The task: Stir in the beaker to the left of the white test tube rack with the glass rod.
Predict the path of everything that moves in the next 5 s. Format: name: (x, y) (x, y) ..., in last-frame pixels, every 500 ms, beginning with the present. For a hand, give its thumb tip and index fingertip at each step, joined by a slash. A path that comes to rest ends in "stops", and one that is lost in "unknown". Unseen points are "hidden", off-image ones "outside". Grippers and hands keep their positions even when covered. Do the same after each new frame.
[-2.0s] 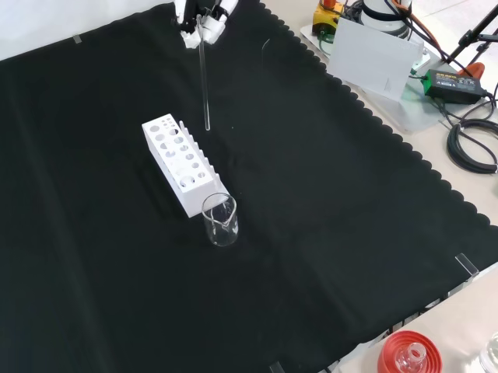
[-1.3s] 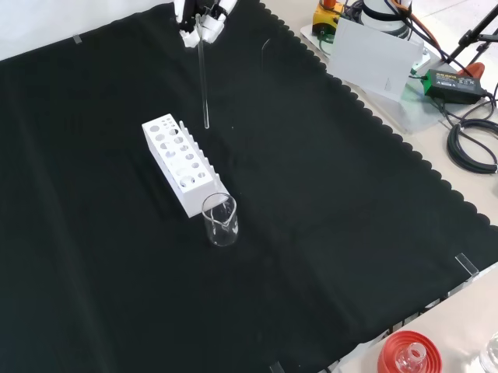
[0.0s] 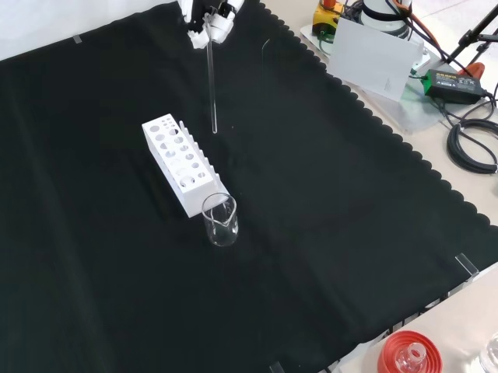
glass stirring rod: (211, 74) (217, 86) (222, 98) (224, 111) (226, 124) (220, 137) (214, 150) (208, 164) (218, 172) (222, 179) (215, 182)
white five-fingered robot hand: (215, 34)/(202, 41) (221, 46)/(209, 54) (224, 59)/(213, 68) (225, 73)/(214, 84) (226, 88)/(216, 99) (219, 103)/(208, 114) (212, 117)/(201, 128) (205, 132)/(194, 142) (218, 143)/(208, 154) (222, 151)/(212, 162) (213, 156)/(203, 167)

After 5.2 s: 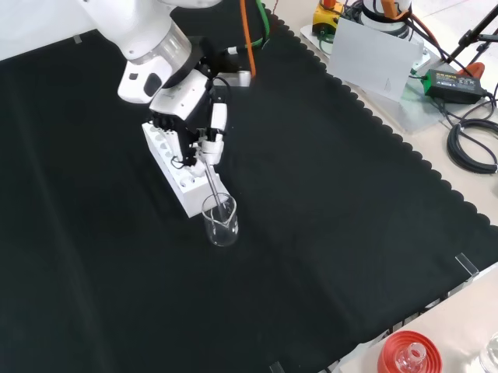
glass stirring rod: (212, 183) (198, 181) (199, 175) (212, 174) (217, 179) (210, 185) (207, 182) (204, 176) (204, 171) (205, 167) (208, 168)
white five-fingered robot hand: (209, 158)/(199, 169) (192, 151)/(181, 162) (191, 142)/(180, 154) (208, 143)/(197, 154) (214, 149)/(204, 160) (207, 157)/(196, 168) (202, 153)/(191, 164) (198, 146)/(188, 157) (197, 140)/(186, 151) (200, 135)/(189, 146) (203, 138)/(192, 149)

